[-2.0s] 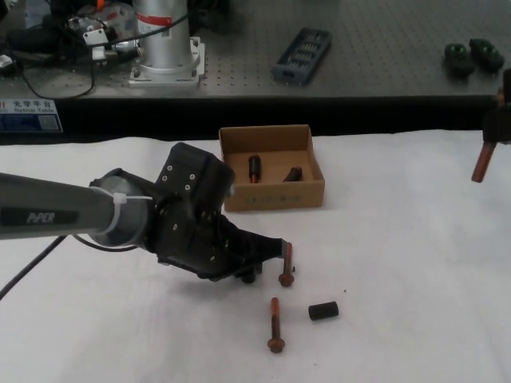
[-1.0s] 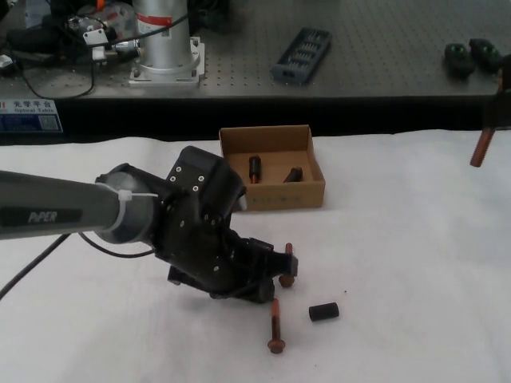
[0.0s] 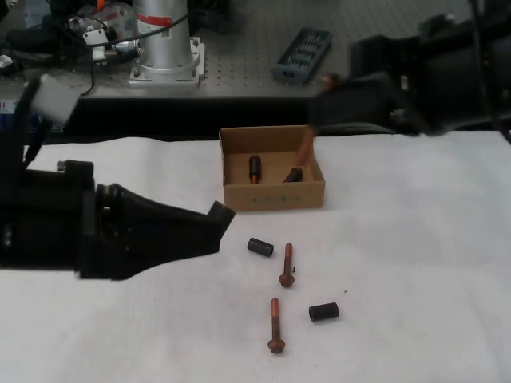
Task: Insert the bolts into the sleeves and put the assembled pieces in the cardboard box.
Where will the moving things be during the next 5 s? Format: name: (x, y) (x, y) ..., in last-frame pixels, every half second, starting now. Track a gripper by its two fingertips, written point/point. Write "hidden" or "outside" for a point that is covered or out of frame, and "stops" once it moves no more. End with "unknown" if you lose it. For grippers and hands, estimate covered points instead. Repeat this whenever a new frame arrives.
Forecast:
copper-colored bolt: (315, 120) (276, 119) (241, 122) (236, 109) (237, 102) (237, 99) (239, 95) (239, 98) (226, 121) (208, 114) (191, 107)
black sleeve: (216, 220) (215, 206) (214, 197) (214, 180) (214, 173) (213, 168) (212, 163) (212, 156) (214, 138) (206, 111) (197, 83)
robot's left gripper: (208, 220)/(214, 226) (203, 213)/(208, 220) (203, 204)/(208, 211) (203, 183)/(208, 190) (203, 179)/(208, 185) (201, 173)/(207, 178) (201, 171)/(207, 176) (198, 159)/(205, 165) (197, 144)/(204, 150) (201, 148)/(207, 155) (178, 85)/(187, 92)
robot's right gripper: (315, 107)/(319, 109) (257, 99)/(261, 101) (237, 110)/(241, 112) (232, 98)/(237, 101) (232, 94)/(237, 97) (233, 91)/(238, 94) (235, 93)/(240, 96) (235, 98)/(239, 100) (229, 114)/(233, 117) (231, 136)/(235, 138) (202, 207)/(231, 210)

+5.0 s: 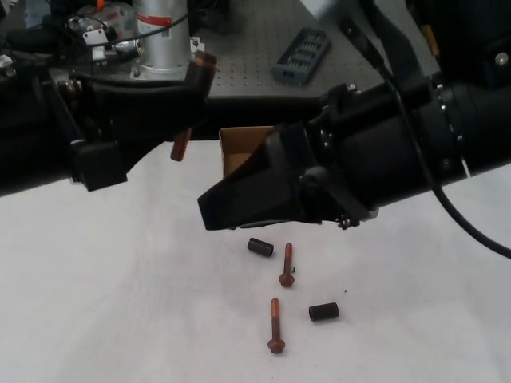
copper-colored bolt: (191, 107) (216, 100) (263, 118) (277, 165) (279, 176) stops
black sleeve: (197, 83) (222, 81) (267, 109) (278, 163) (280, 175) stops
robot's left gripper: (178, 85)/(187, 92) (207, 86)/(217, 91) (269, 101)/(277, 104) (271, 131)/(286, 134) (270, 130)/(281, 131) (221, 83)/(222, 83) (158, 93)/(159, 93) (70, 251)/(71, 251) (1, 305)/(1, 306) outside outside
robot's right gripper: (202, 207)/(231, 210) (333, 245)/(354, 239) (397, 233)/(400, 232) (402, 214)/(404, 214) (412, 215)/(414, 215) (415, 222)/(417, 222) (435, 259)/(437, 258) (435, 258)/(436, 256) (356, 270)/(360, 244) (339, 297)/(336, 270) (328, 306)/(325, 280)

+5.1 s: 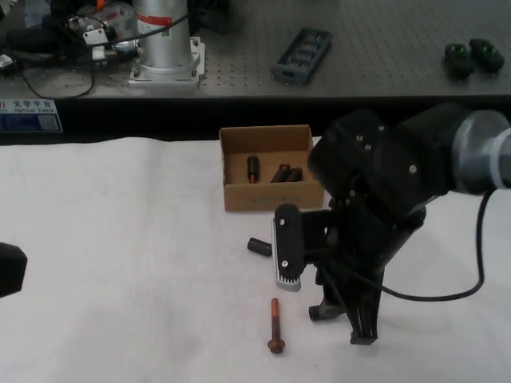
black sleeve: (323, 311) (323, 311) (323, 311) (323, 311) (324, 313) (325, 315) (342, 283) (372, 244) (409, 224) (420, 238) (422, 240)
robot's left gripper: outside outside outside outside outside outside outside (48, 215)/(49, 215) (178, 181)/(179, 181) (247, 265)/(259, 267) (274, 300)/(288, 301)
robot's right gripper: (326, 310)/(323, 284) (324, 321)/(320, 296) (323, 328)/(319, 304) (322, 332)/(318, 308) (324, 332)/(320, 313) (329, 329)/(326, 312) (350, 312)/(349, 303) (372, 245)/(375, 235) (414, 236)/(419, 226) (425, 253)/(430, 242) (427, 255)/(431, 243)

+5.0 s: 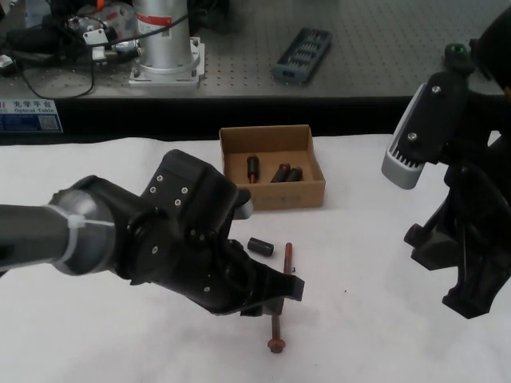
black sleeve: (422, 240) (422, 240) (422, 240) (422, 240) (422, 239) (422, 239) (422, 239) (420, 236) (418, 235) (422, 240) (432, 252)
copper-colored bolt: (275, 326) (275, 326) (279, 326) (276, 326) (275, 326) (269, 332) (247, 326) (248, 326) stops
robot's left gripper: (274, 300)/(288, 301) (279, 306)/(296, 307) (283, 324)/(300, 325) (277, 322)/(294, 324) (282, 327)/(299, 329) (287, 328)/(293, 330) (268, 324)/(269, 331) (271, 307)/(266, 311) (279, 320)/(254, 334) (272, 295)/(260, 325) (225, 250)/(254, 262)
robot's right gripper: (427, 255)/(431, 243) (427, 255)/(431, 243) (427, 255)/(431, 243) (427, 255)/(431, 243) (427, 254)/(432, 243) (427, 254)/(432, 243) (427, 254)/(432, 243) (426, 252)/(430, 241) (423, 248)/(428, 237) (423, 248)/(428, 237) (440, 270)/(444, 258)

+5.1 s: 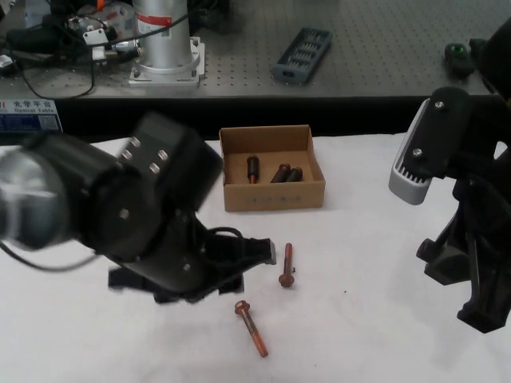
black sleeve: (434, 255) (431, 252) (429, 249) (427, 247) (427, 247) (427, 247) (413, 240) (342, 208) (250, 203) (194, 207) (192, 180)
copper-colored bolt: (252, 328) (252, 328) (252, 328) (252, 328) (251, 328) (250, 330) (244, 307) (199, 172) (172, 111) (168, 99) (168, 99)
robot's left gripper: (219, 263)/(249, 267) (240, 309)/(266, 293) (244, 319)/(268, 302) (249, 323)/(273, 306) (256, 330)/(279, 315) (258, 333)/(266, 329) (265, 330)/(272, 328) (215, 193)/(222, 191) (165, 106)/(170, 104) (161, 91)/(163, 88) (161, 91)/(163, 88)
robot's right gripper: (439, 270)/(444, 258) (440, 270)/(444, 259) (439, 270)/(444, 258) (433, 261)/(437, 250) (433, 261)/(437, 250) (433, 261)/(437, 250) (433, 261)/(437, 250) (346, 232)/(352, 225) (223, 227)/(229, 220) (184, 217)/(192, 210) (183, 191)/(191, 184)

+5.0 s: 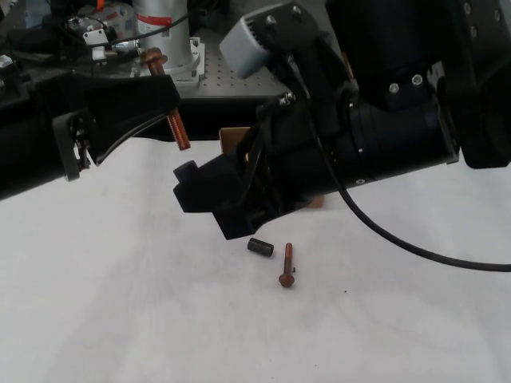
black sleeve: (192, 180) (192, 174) (190, 168) (197, 168) (204, 168) (211, 180) (218, 211) (219, 214) (217, 202) (212, 193) (207, 185)
copper-colored bolt: (168, 99) (171, 116) (171, 116) (173, 120) (175, 124) (180, 138) (189, 168) (189, 168) (187, 157) (186, 154) (185, 150)
robot's left gripper: (161, 91)/(163, 88) (164, 106)/(166, 103) (165, 108)/(167, 105) (165, 113)/(168, 110) (166, 122)/(168, 120) (167, 128)/(170, 125) (176, 158)/(179, 156) (180, 163)/(182, 161) (179, 156)/(181, 155) stops
robot's right gripper: (183, 191)/(191, 184) (184, 184)/(192, 178) (183, 177)/(192, 171) (185, 180)/(194, 174) (203, 170)/(211, 164) (196, 189)/(203, 183) (208, 223)/(214, 215) (209, 227)/(214, 219) (205, 213)/(211, 205) (198, 197)/(203, 191) (197, 196)/(203, 190)

